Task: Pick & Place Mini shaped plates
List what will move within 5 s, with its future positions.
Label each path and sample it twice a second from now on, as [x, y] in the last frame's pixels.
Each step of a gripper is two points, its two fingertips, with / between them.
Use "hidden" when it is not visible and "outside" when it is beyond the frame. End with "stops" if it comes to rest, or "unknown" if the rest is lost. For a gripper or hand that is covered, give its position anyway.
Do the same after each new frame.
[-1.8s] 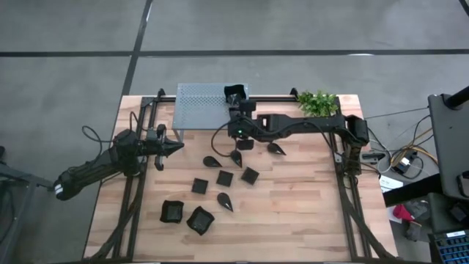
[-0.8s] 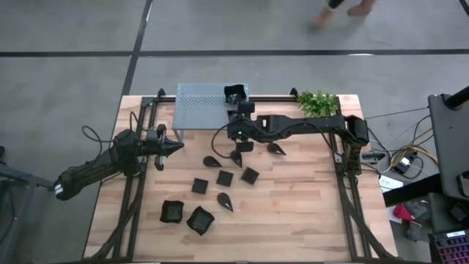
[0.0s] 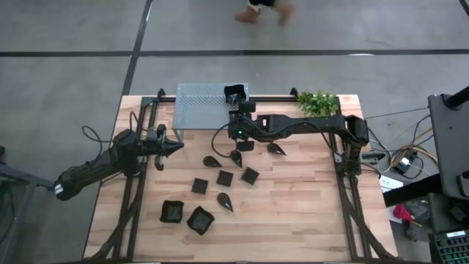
small black square plate: [250, 175] [250, 175] [250, 175] [250, 175] [250, 175] [250, 175] [249, 175] [247, 175] [243, 162] [239, 147] [237, 125]
robot's right gripper: [236, 123]/[237, 121] [234, 145]/[234, 142] [239, 178]/[239, 176] [245, 189]/[245, 183] [247, 187]/[247, 183] [247, 184]/[248, 181] [248, 181]/[248, 181] [247, 179]/[247, 179] [247, 178]/[247, 178] [244, 153]/[244, 153] [242, 127]/[242, 127]

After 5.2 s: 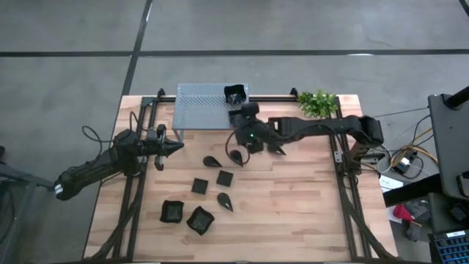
robot's right gripper: [241, 123]/[241, 123] [239, 120]/[239, 120] [238, 121]/[238, 120] [237, 126]/[237, 122] [229, 157]/[229, 154] [224, 176]/[224, 174] [223, 184]/[223, 177] [223, 187]/[223, 181] [224, 189]/[224, 184] stops

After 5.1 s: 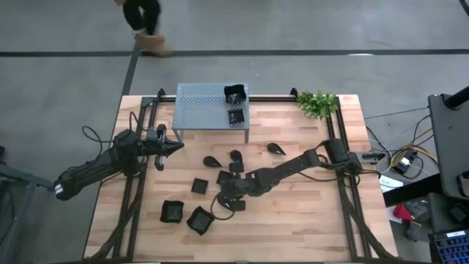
robot's right gripper: [225, 188]/[225, 185] [225, 188]/[225, 185] [228, 183]/[228, 181] [244, 179]/[244, 178] [245, 185]/[244, 181] [237, 197]/[235, 192] [231, 195]/[229, 189] [226, 188]/[225, 182] [227, 184]/[226, 178] [212, 180]/[211, 174] [212, 181]/[211, 174]

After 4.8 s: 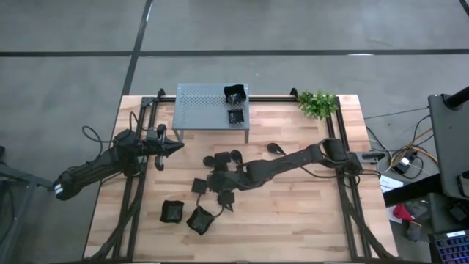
robot's right gripper: [212, 181]/[211, 173] [212, 181]/[211, 174] [212, 181]/[211, 174] [210, 181]/[210, 174] [212, 187]/[211, 179] [210, 190]/[212, 183] [219, 189]/[220, 183] [223, 189]/[224, 183] stops

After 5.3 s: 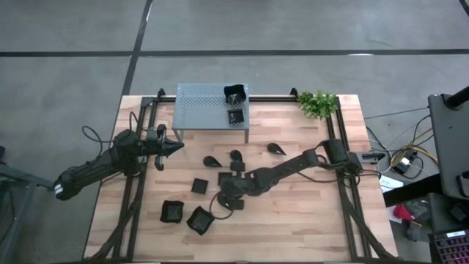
small black square plate: [225, 179] [227, 170] [230, 152] [233, 133] [235, 113] stops
robot's right gripper: [225, 185]/[225, 185] [228, 176]/[228, 176] [234, 145]/[234, 145] [239, 119]/[239, 119] [237, 119]/[237, 119] [237, 120]/[236, 118] [238, 119]/[237, 114] [238, 125]/[238, 118] [257, 147]/[257, 140] [271, 154]/[271, 148] [274, 159]/[275, 155]

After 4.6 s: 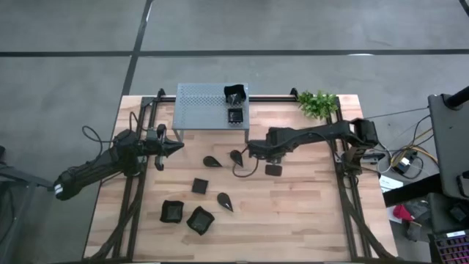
black teardrop plate: hidden hidden hidden [270, 152] [257, 161] [235, 155] [220, 134] [214, 116] [208, 111] stops
robot's right gripper: [271, 156]/[272, 151] [276, 159]/[276, 156] [278, 154]/[278, 152] [275, 152]/[275, 152] [266, 165]/[266, 165] [237, 162]/[237, 162] [221, 138]/[221, 138] [216, 126]/[216, 126] [209, 117]/[209, 117] stops

